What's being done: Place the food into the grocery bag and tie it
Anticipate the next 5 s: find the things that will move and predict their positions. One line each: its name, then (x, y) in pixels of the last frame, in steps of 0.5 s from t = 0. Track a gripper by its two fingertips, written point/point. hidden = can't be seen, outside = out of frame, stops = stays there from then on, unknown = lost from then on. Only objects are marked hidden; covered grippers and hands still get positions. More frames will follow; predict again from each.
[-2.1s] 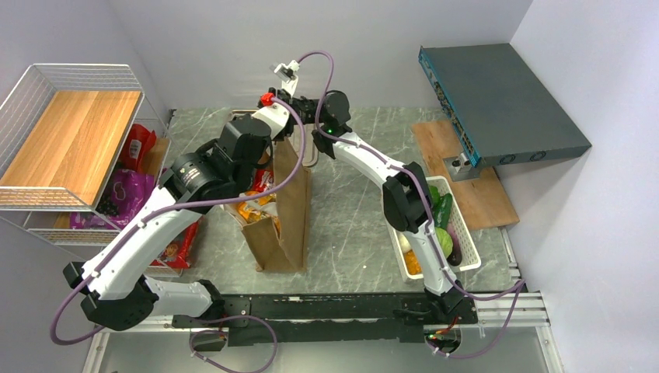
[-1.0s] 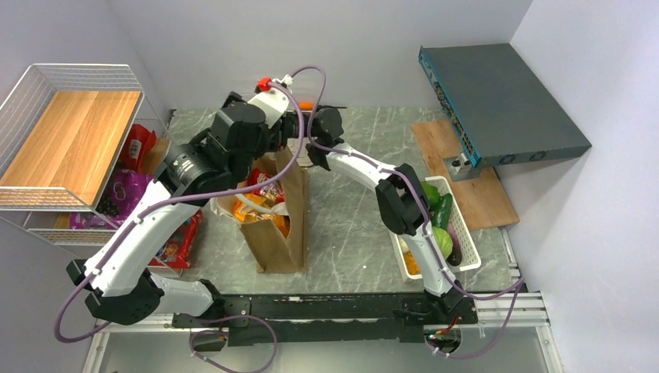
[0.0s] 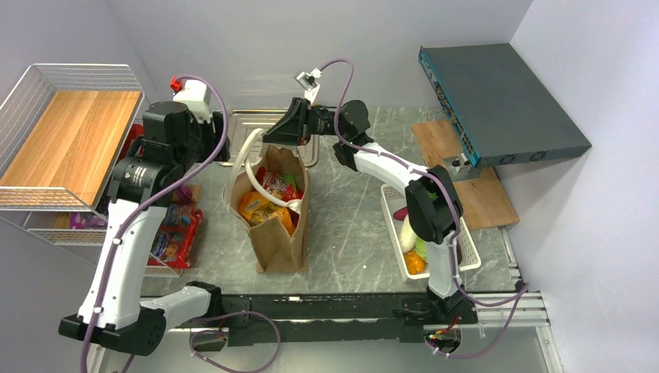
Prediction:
robot's left gripper: (202, 140)/(228, 141) (239, 148)/(260, 154) (247, 141)/(267, 152) (247, 131)/(270, 146) (238, 127)/(266, 146) (253, 128)/(270, 144) (261, 133)/(265, 136) (260, 137)/(261, 138) (263, 135)/(263, 136) (264, 133)/(265, 134) (272, 135)/(272, 136)
robot's right gripper: (263, 138)/(262, 137) (272, 134)/(272, 133) (274, 132)/(273, 132) (269, 135)/(269, 134) (267, 137)/(267, 136) (264, 139)/(264, 138) (261, 140)/(261, 139) (260, 142)/(259, 142) (261, 140)/(260, 138) (262, 139)/(261, 136) (272, 150)/(272, 144)

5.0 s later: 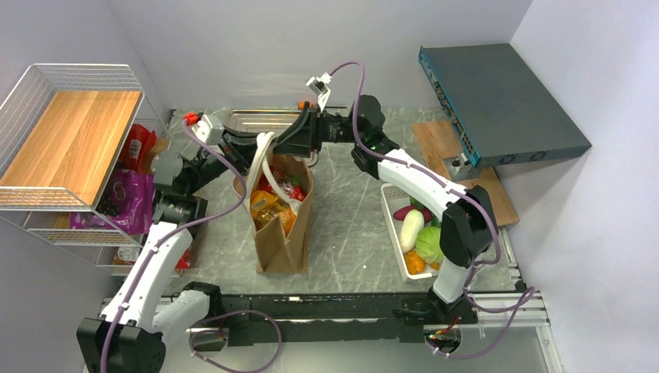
robot's left gripper: (272, 135)/(272, 136) (271, 134)/(272, 135) (272, 137)/(273, 138) (277, 147)/(278, 148) (273, 139)/(274, 140) (269, 135)/(270, 136) (268, 134)/(269, 135) (268, 134)/(269, 135) (266, 135)/(267, 136) (261, 134)/(262, 135) (249, 125)/(270, 141)
robot's right gripper: (272, 150)/(272, 144) (266, 134)/(268, 125) (256, 140)/(258, 131) (266, 153)/(269, 144) (279, 172)/(283, 165) (287, 165)/(295, 157) (292, 166)/(302, 161) (273, 173)/(283, 169) (274, 172)/(274, 172) (270, 149)/(270, 149) (272, 152)/(273, 152)

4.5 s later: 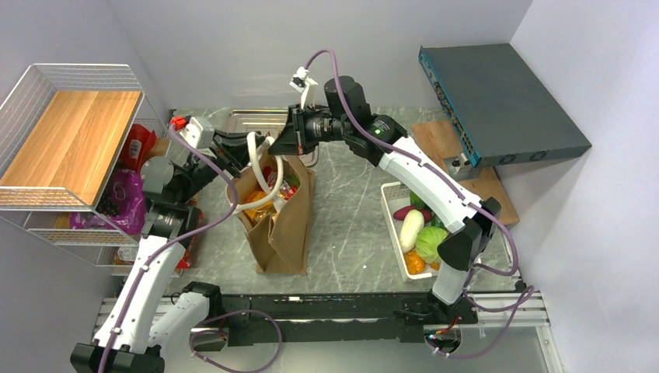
robot's left gripper: (261, 134)/(262, 135) (249, 125)/(270, 141) (259, 145)/(265, 149) (263, 144)/(274, 153) (258, 133)/(276, 149) (265, 121)/(283, 140) (280, 134)/(281, 135) (282, 132)/(282, 132) (282, 130)/(282, 130) stops
robot's right gripper: (270, 150)/(270, 150) (273, 152)/(273, 152) (275, 148)/(275, 148) (275, 148)/(276, 148) (275, 149)/(275, 149) (275, 147)/(275, 147) (274, 145)/(275, 145) (291, 147)/(304, 144) (303, 138)/(314, 131) (307, 167)/(314, 162) (276, 159)/(282, 152)

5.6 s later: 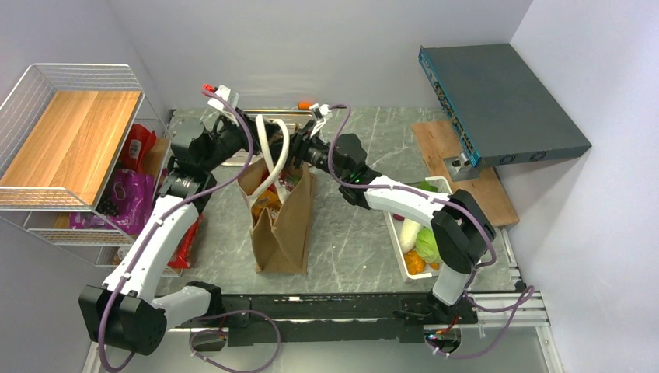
robot's left gripper: (278, 124)/(278, 124) (275, 125)/(276, 125) (272, 121)/(272, 121) (271, 120)/(276, 122) (261, 106)/(275, 112) (271, 140)/(281, 150) (275, 133)/(281, 148) (286, 141)/(285, 152) (289, 145)/(291, 151) (294, 147)/(297, 152) (302, 145)/(299, 150)
robot's right gripper: (262, 147)/(271, 141) (259, 144)/(274, 136) (260, 129)/(261, 129) (264, 138)/(264, 138) (278, 137)/(279, 137) (273, 149)/(273, 149) (273, 154)/(273, 154) (275, 152)/(276, 152) (280, 146)/(281, 146) stops

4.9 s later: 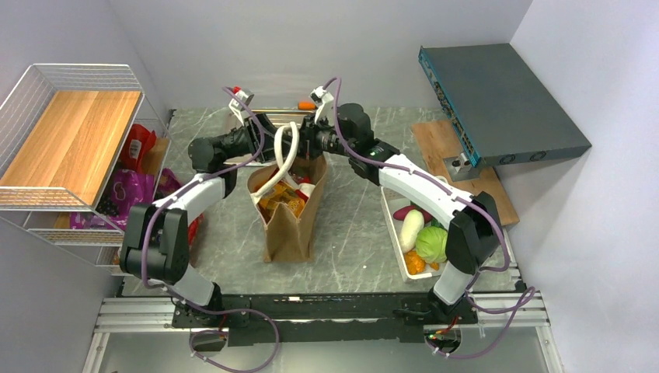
robot's left gripper: (302, 144)/(300, 148) (289, 142)/(285, 153) (284, 140)/(286, 146) (287, 134)/(284, 138) (300, 142)/(304, 147) (298, 143)/(308, 149) (299, 141)/(317, 148) (310, 148)/(313, 149) (302, 149)/(302, 149) (283, 146)/(283, 147) (266, 140)/(266, 140)
robot's right gripper: (283, 146)/(284, 146) (283, 147)/(283, 147) (282, 147)/(283, 147) (282, 148)/(282, 147) (283, 147)/(284, 147) (284, 148)/(284, 148) (289, 148)/(289, 148) (294, 151)/(295, 150) (294, 152)/(295, 151) (293, 152)/(294, 152) (289, 163)/(290, 162)

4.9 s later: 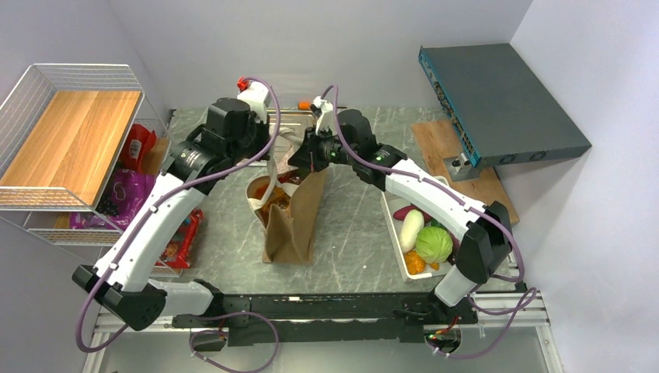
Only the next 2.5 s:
brown grocery bag with white handles: (288, 207) (296, 219) (295, 223) (292, 225) (297, 227) (313, 232)
robot's left gripper: (267, 141)/(268, 141) (265, 139)/(265, 139) (261, 144)/(261, 145) (256, 157)/(256, 157) (255, 156)/(256, 156) (201, 139)/(201, 139)
robot's right gripper: (290, 162)/(290, 162) (295, 171)/(296, 171) (292, 175)/(293, 174) (285, 185)/(286, 184) (284, 182)/(285, 181) (329, 194)/(329, 193)

